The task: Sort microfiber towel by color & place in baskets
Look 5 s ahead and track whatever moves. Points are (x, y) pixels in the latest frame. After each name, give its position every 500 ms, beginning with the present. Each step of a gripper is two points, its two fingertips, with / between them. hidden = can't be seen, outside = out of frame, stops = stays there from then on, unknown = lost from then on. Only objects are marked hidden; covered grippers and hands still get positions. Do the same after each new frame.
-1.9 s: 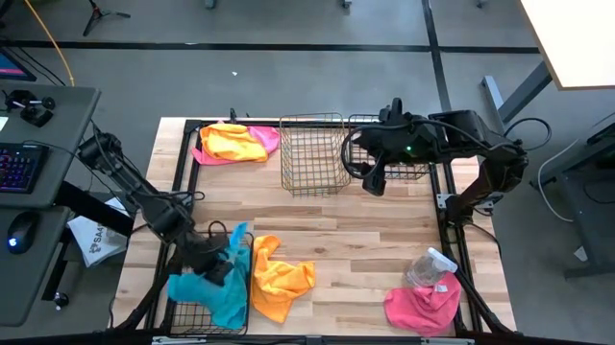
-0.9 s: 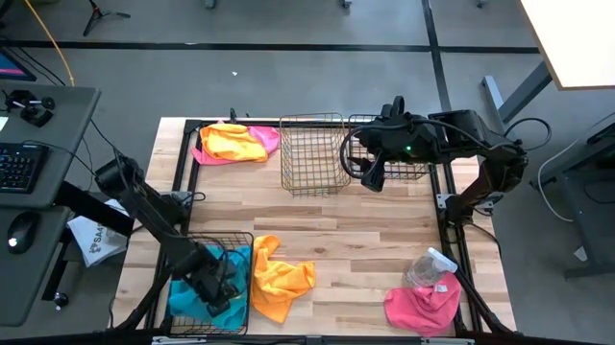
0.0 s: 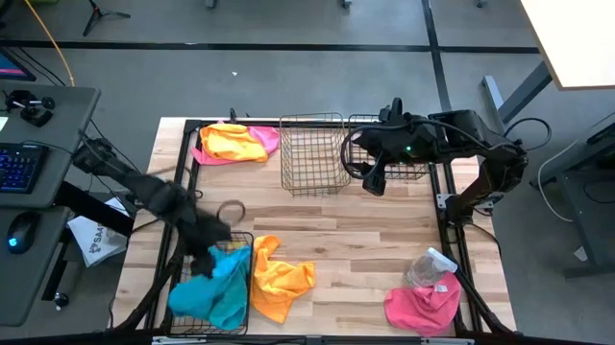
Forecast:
robot's left gripper: (208, 268)/(211, 278) (254, 172)/(259, 183) (244, 153)/(247, 163) (253, 159)/(254, 171) (262, 151)/(265, 162) (261, 155)/(264, 162) (268, 152)/(268, 152) (263, 162)/(266, 167) (262, 151)/(269, 165) stops
robot's right gripper: (348, 164)/(353, 144) (348, 160)/(355, 140) (348, 152)/(358, 134) (350, 150)/(360, 133) (350, 150)/(361, 133) (349, 150)/(360, 133) (349, 150)/(360, 133) (349, 150)/(360, 133) (347, 150)/(358, 133) (344, 153)/(355, 136) (343, 154)/(354, 137)

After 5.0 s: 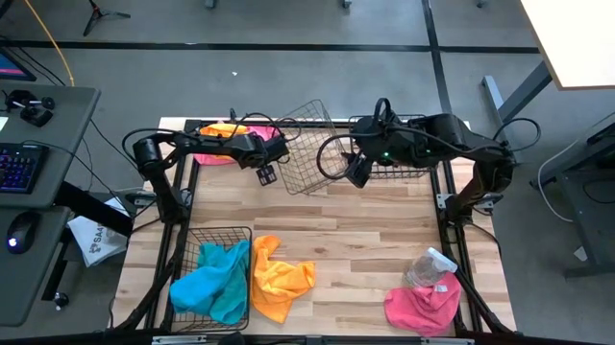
orange towel: (232, 143) (233, 143) (244, 129) (270, 95) (291, 73) (297, 102) (302, 132) (307, 158) (309, 169) stops
robot's left gripper: (258, 153)/(264, 166) (257, 160)/(258, 160) (257, 138)/(257, 138) (247, 80)/(247, 80) (269, 26)/(269, 26) (319, 74)/(319, 74) (318, 82)/(318, 82) (299, 140)/(299, 140) (310, 160)/(310, 160) (306, 146)/(310, 157) (291, 219)/(284, 235)
robot's right gripper: (343, 154)/(354, 137) (344, 156)/(355, 140) (345, 156)/(355, 140) (347, 153)/(358, 135) (359, 144)/(371, 126) (363, 142)/(375, 124) (366, 143)/(378, 125) stops

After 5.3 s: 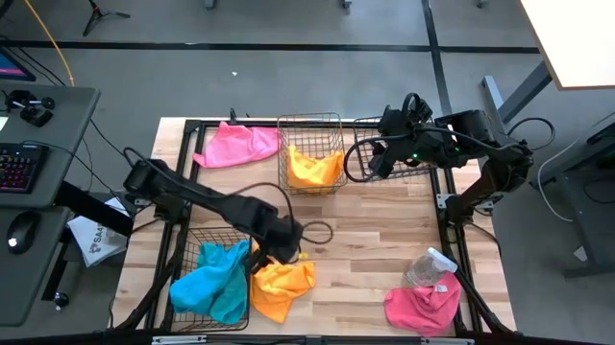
orange towel: (279, 281) (279, 281) (279, 281) (279, 281) (298, 245) (321, 170) (317, 142) (314, 159) stops
robot's left gripper: (284, 248)/(273, 261) (280, 266)/(272, 280) (284, 262)/(278, 277) (283, 262)/(279, 277) (291, 250)/(291, 250) (310, 135)/(310, 135) (324, 124)/(324, 124) (311, 156)/(311, 156) (299, 158)/(302, 166) (252, 131)/(263, 142) (228, 163)/(238, 171)
robot's right gripper: (368, 140)/(381, 122) (368, 140)/(381, 122) (369, 141)/(380, 122) (369, 141)/(380, 122) (369, 141)/(380, 122) (378, 135)/(390, 117) (390, 128)/(404, 112) (389, 134)/(401, 117) (389, 134)/(401, 117) (387, 132)/(400, 115) (383, 115)/(398, 100)

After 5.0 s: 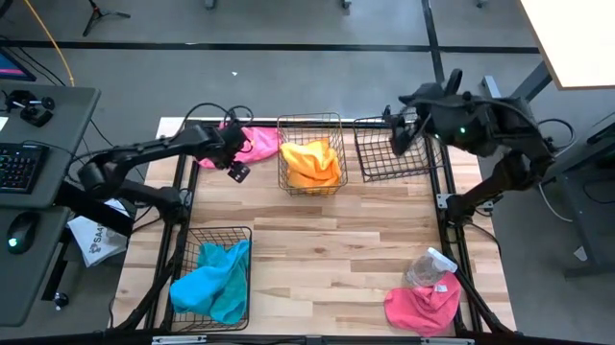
light pink towel: (237, 145) (237, 145) (237, 145) (237, 145) (237, 145) (237, 145) (245, 149) (249, 157) (246, 172) (243, 186) (241, 189)
robot's left gripper: (228, 163)/(238, 171) (229, 158)/(237, 168) (226, 155)/(233, 165) (226, 164)/(226, 164) (230, 162)/(230, 162) (227, 159)/(227, 159) (233, 154)/(233, 154) (248, 193)/(248, 193) (242, 182)/(242, 182) (246, 178)/(248, 189) (249, 192)/(251, 205)
robot's right gripper: (383, 115)/(398, 100) (361, 100)/(378, 89) (360, 101)/(376, 88) (369, 98)/(385, 85) (377, 95)/(394, 82) (377, 95)/(394, 82) (377, 95)/(394, 82) (377, 95)/(393, 83) (377, 95)/(393, 83) (374, 106)/(389, 94) (377, 111)/(392, 98)

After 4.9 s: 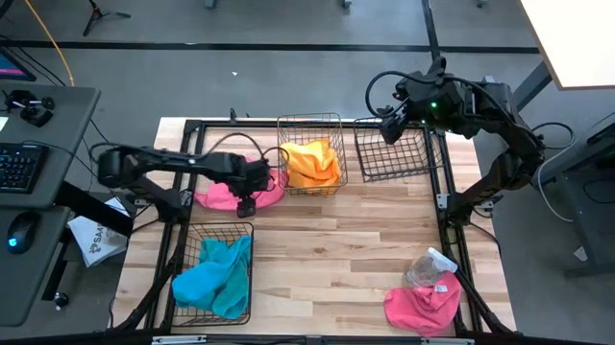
light pink towel: (242, 189) (236, 188) (262, 144) (355, 113) (386, 133) (381, 150) (382, 155) (392, 154) stops
robot's left gripper: (249, 190)/(251, 204) (240, 196)/(240, 198) (251, 137)/(251, 137) (346, 95)/(346, 95) (386, 117)/(387, 118) (378, 137)/(382, 144) (357, 113)/(364, 118) (325, 114)/(329, 123) (269, 103)/(272, 111) (265, 114)/(267, 122) (264, 110)/(266, 117)
robot's right gripper: (377, 110)/(392, 97) (378, 112)/(393, 98) (381, 107)/(397, 93) (377, 94)/(393, 83) (373, 96)/(389, 86) (373, 96)/(389, 86) (377, 90)/(394, 80) (377, 135)/(389, 123) (345, 247)/(345, 234) (367, 320)/(378, 307) (387, 338)/(399, 323)

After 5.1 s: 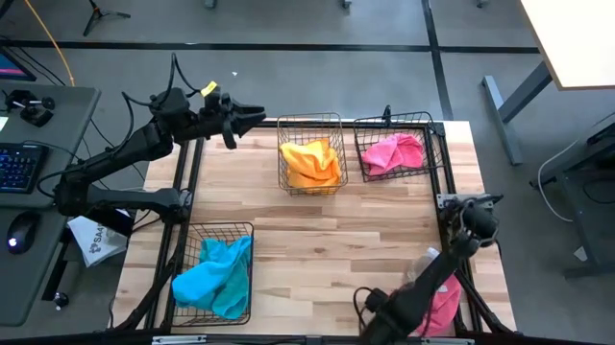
dark pink towel: (424, 305) (424, 305) (427, 307) (350, 193) (409, 107) (396, 128) (389, 142) (390, 149) (391, 155) stops
robot's left gripper: (264, 110)/(266, 115) (266, 112)/(267, 117) (255, 89)/(255, 96) (252, 84)/(252, 90) (251, 84)/(252, 92) (227, 77)/(228, 85) (223, 98)/(222, 107) (243, 104)/(242, 110) (275, 151)/(274, 158) (253, 168)/(253, 170) (248, 169)/(248, 169)
robot's right gripper: (391, 333)/(402, 319) (395, 329)/(405, 315) (400, 313)/(400, 313) (350, 194)/(350, 194) (425, 79)/(425, 79) (407, 110)/(407, 110) (403, 143)/(404, 143) (391, 145)/(407, 139) (380, 152)/(393, 146) (375, 145)/(375, 144) (384, 169)/(384, 169)

